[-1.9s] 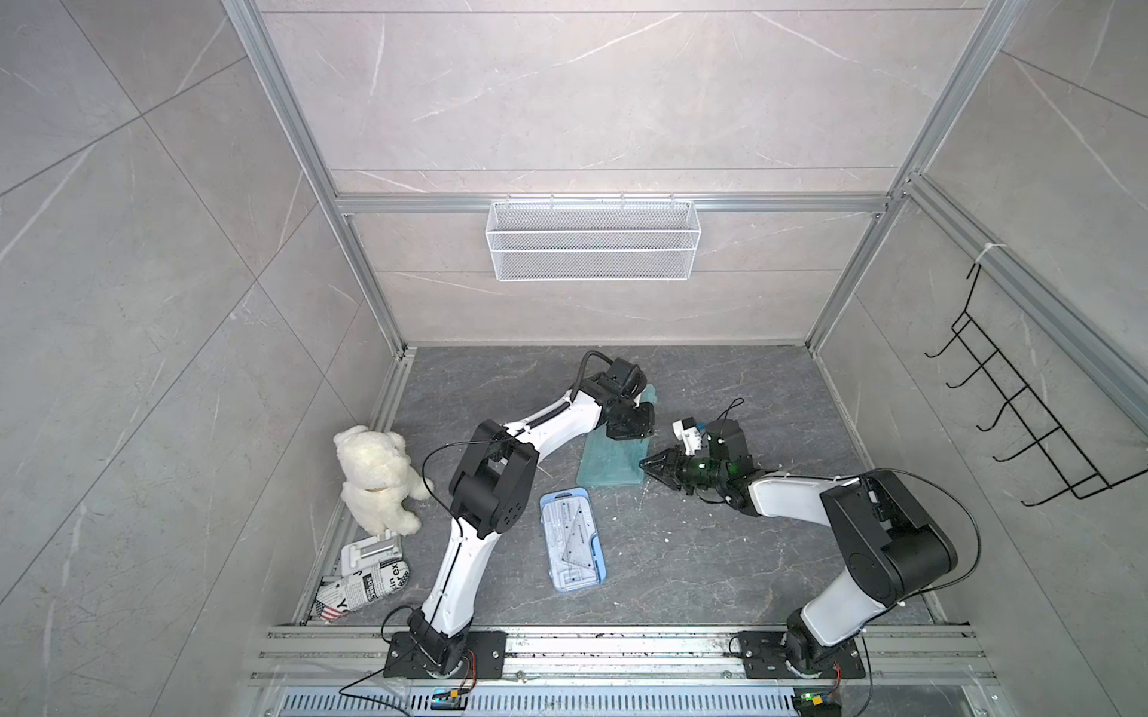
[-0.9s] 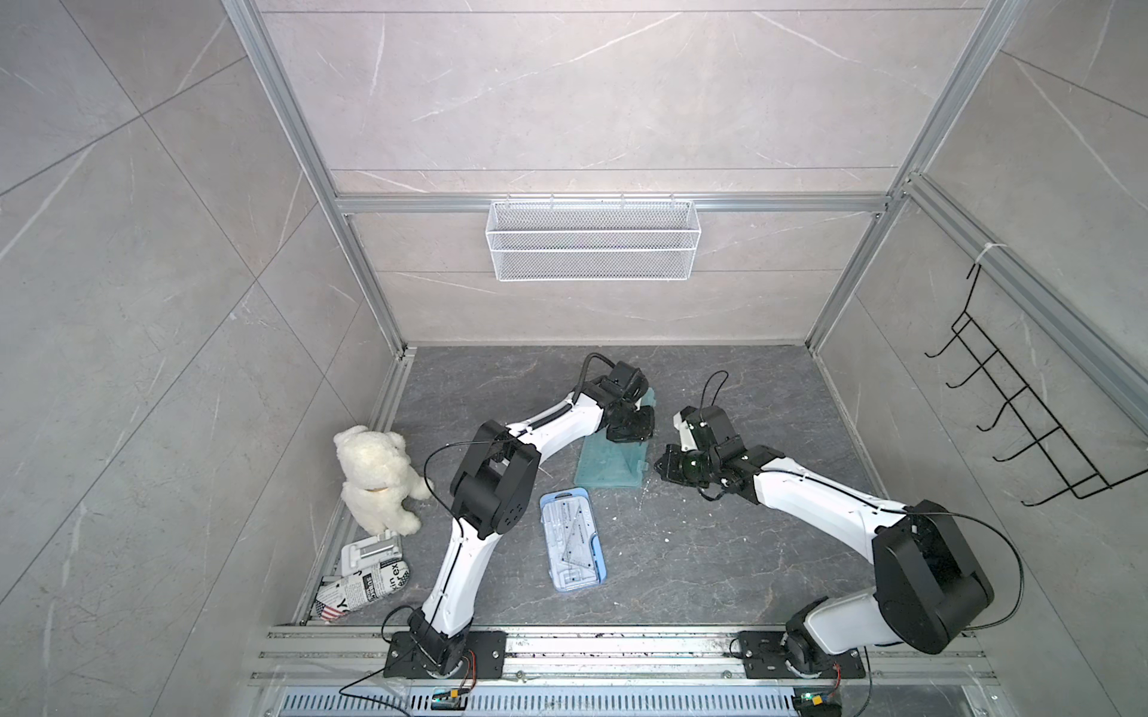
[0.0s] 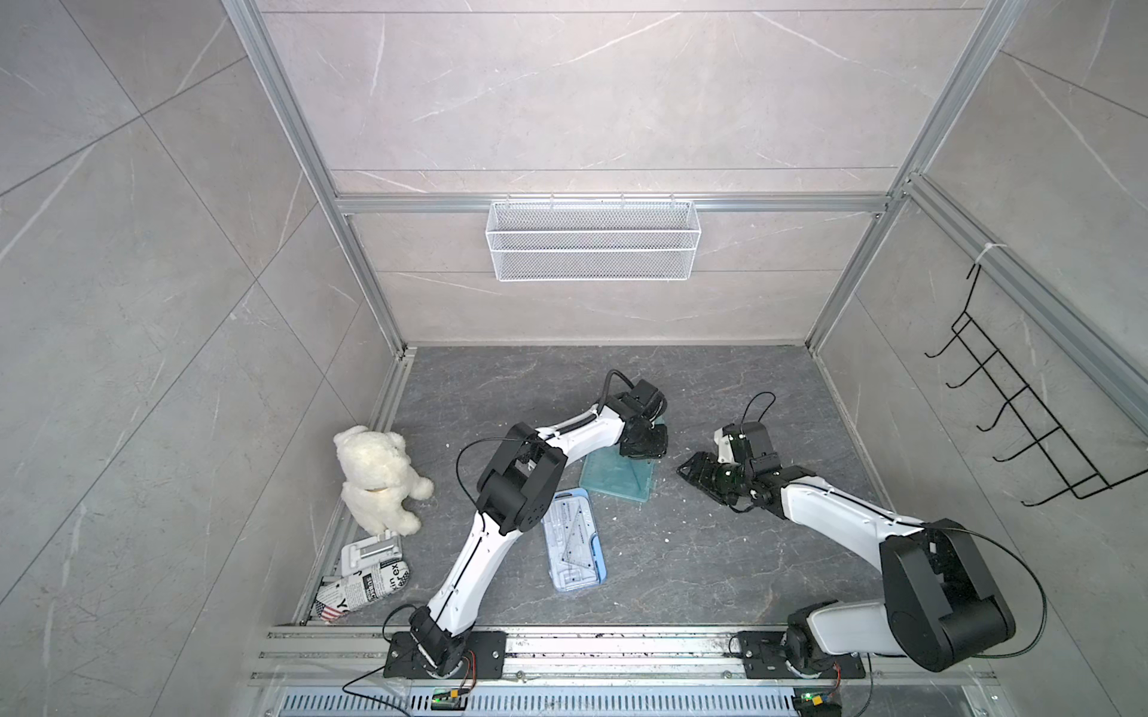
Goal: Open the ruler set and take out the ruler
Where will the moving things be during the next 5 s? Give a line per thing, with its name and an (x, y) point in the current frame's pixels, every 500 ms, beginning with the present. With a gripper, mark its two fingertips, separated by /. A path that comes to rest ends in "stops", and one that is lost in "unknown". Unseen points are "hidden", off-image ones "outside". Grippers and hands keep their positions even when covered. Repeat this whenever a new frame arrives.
robot's left gripper: (656, 455)/(666, 455) (644, 432)/(675, 431) (568, 434)/(593, 425) (582, 442)/(604, 434) (589, 444)/(610, 436) (591, 447)/(612, 439) (591, 447)/(612, 438) (585, 436)/(612, 426) (517, 379)/(555, 364) (496, 414)/(535, 399) (565, 432)/(601, 428)
robot's right gripper: (677, 471)/(696, 483) (672, 471)/(689, 483) (661, 473)/(676, 486) (655, 475)/(669, 488) (643, 472)/(656, 484) (639, 474)/(652, 487) (640, 467)/(653, 480) (635, 454)/(648, 467) (598, 415)/(615, 423) (563, 400)/(581, 405) (645, 463)/(663, 474)

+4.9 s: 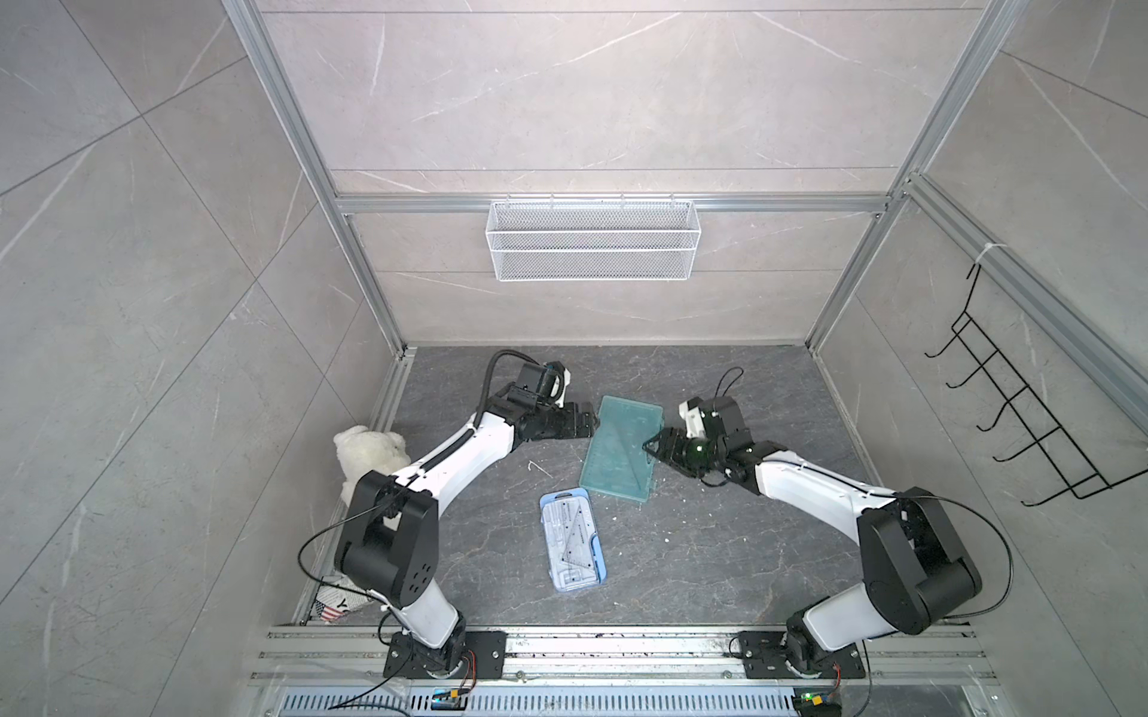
translucent green ruler case: (622, 448) (622, 448) (622, 448) (622, 447) (620, 444) (618, 441) (612, 438) (602, 439) (591, 442) stops
robot's left gripper: (559, 425)/(597, 422) (576, 453)/(609, 447) (582, 453)/(615, 447) (584, 456)/(617, 450) (570, 419)/(607, 413) (543, 401)/(581, 392) (498, 405)/(537, 391) (497, 408)/(536, 394) (502, 409)/(540, 398) (543, 430)/(584, 436) (554, 452)/(594, 455)
robot's right gripper: (643, 446)/(661, 456) (645, 476)/(661, 488) (639, 473)/(653, 485) (638, 470)/(651, 482) (629, 453)/(642, 465) (599, 436)/(614, 445) (564, 427)/(581, 433) (555, 428)/(573, 432) (552, 424)/(570, 425) (615, 438)/(638, 435) (628, 469)/(647, 465)

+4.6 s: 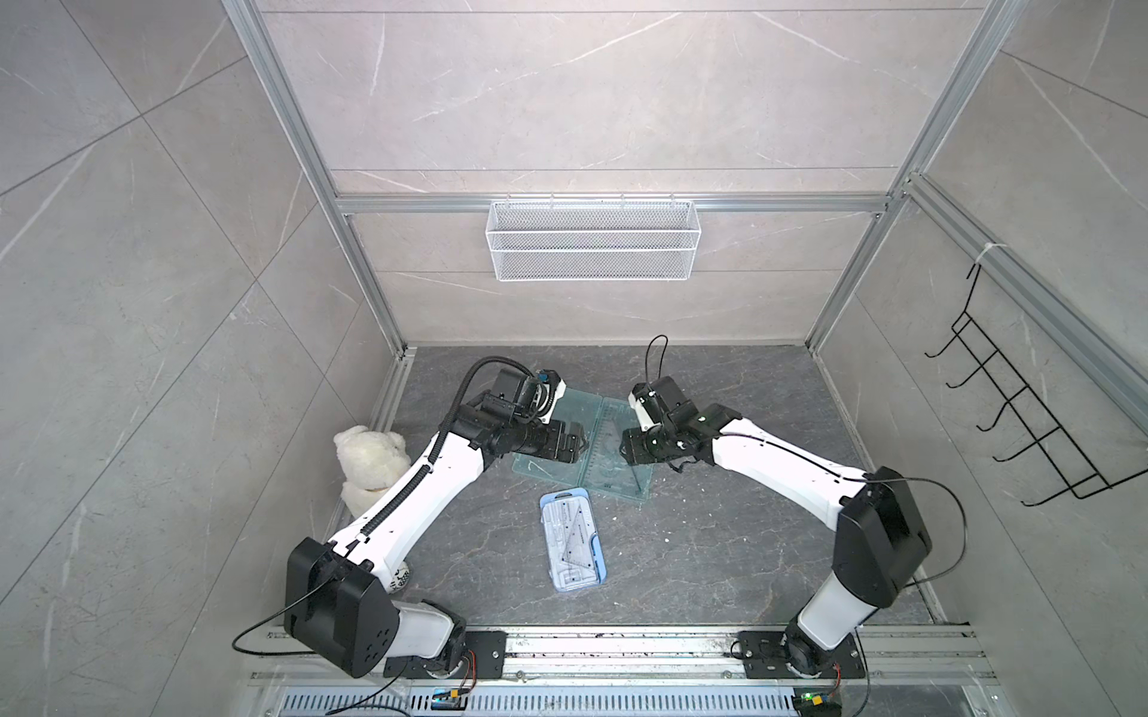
clear straight ruler: (619, 452) (619, 452) (619, 452) (619, 452) (619, 452) (619, 452) (619, 452) (619, 452) (620, 449) (645, 442) (697, 429)
robot's left gripper: (545, 437)/(586, 444) (555, 454)/(594, 456) (557, 451)/(595, 452) (559, 451)/(596, 452) (559, 451)/(596, 452) (558, 452)/(596, 452) (558, 454)/(596, 454) (558, 455)/(596, 455) (558, 455)/(596, 455) (563, 447)/(602, 451) (576, 451)/(615, 462)
robot's right gripper: (620, 451)/(642, 448) (625, 468)/(643, 463) (615, 457)/(633, 451) (616, 459)/(630, 454) (617, 460)/(629, 456) (619, 459)/(627, 456) (620, 458)/(627, 455) (618, 452)/(625, 450) (617, 449)/(625, 446) (639, 437)/(647, 435) (704, 428)/(712, 429)

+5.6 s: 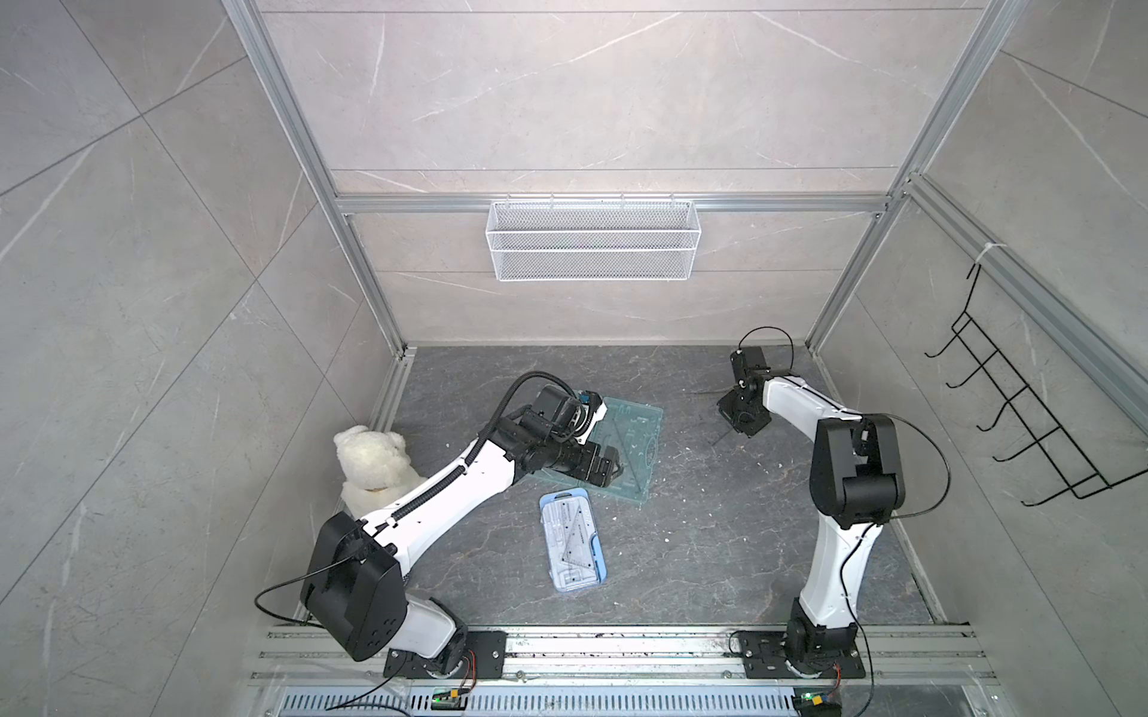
robot's left gripper: (583, 457)/(621, 470) (582, 458)/(621, 472) (581, 460)/(620, 475) (587, 459)/(625, 475) (656, 458)/(682, 499) (591, 436)/(624, 457) (561, 433)/(582, 425) (550, 442)/(574, 429) stops
robot's right gripper: (731, 420)/(736, 426) (740, 409)/(745, 415) (738, 412)/(745, 420) (736, 414)/(749, 428) (728, 395)/(744, 409) (634, 416)/(652, 416) (610, 458)/(625, 449) stops

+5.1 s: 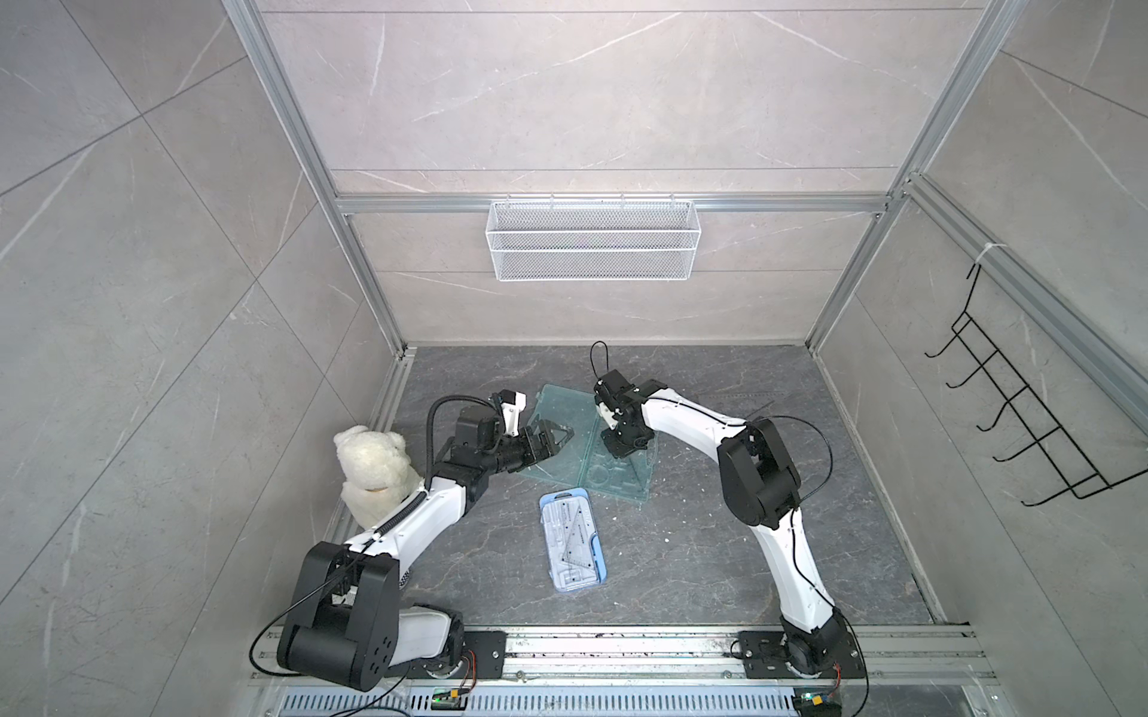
clear triangle ruler: (624, 464) (624, 463) (624, 463) (628, 456) (660, 442) (730, 446) (770, 450) stops
robot's left gripper: (546, 445)/(572, 433) (546, 447)/(572, 434) (546, 446)/(572, 434) (546, 446)/(572, 434) (566, 450)/(594, 449) (602, 459)/(634, 478) (601, 463)/(633, 485) (602, 463)/(634, 485) (603, 470)/(635, 496) (578, 463)/(615, 486) (527, 521)/(566, 512)
robot's right gripper: (617, 453)/(626, 448) (618, 452)/(625, 448) (618, 451)/(625, 447) (620, 443)/(628, 440) (654, 429)/(662, 428) (730, 444)/(739, 446) (767, 450)/(776, 453) (775, 442)/(782, 444) (751, 454)/(767, 462) (681, 449)/(702, 452) (639, 502)/(657, 498)

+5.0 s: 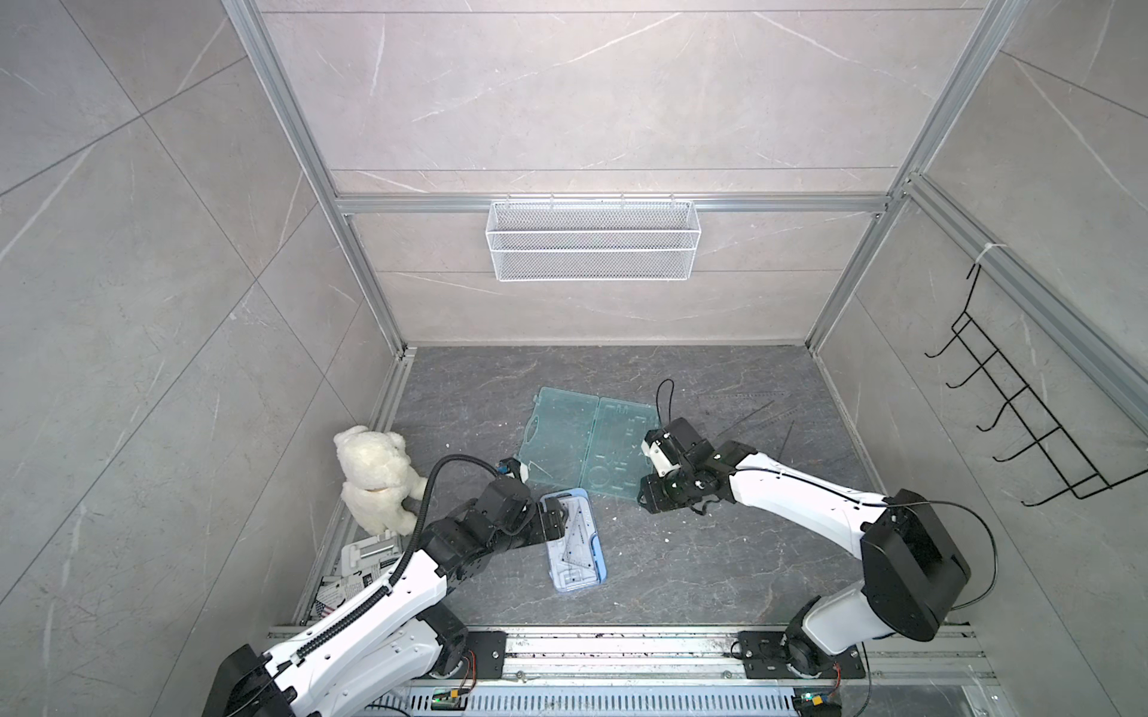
robot's left gripper: (527, 521)/(566, 512) (529, 545)/(549, 535) (526, 544)/(527, 544) (534, 547)/(535, 547) (540, 544)/(541, 544) stops
robot's right gripper: (639, 502)/(657, 498) (623, 522)/(640, 516) (621, 526)/(639, 520) (611, 538)/(627, 531) (604, 552)/(615, 546) (599, 561)/(609, 555) stops

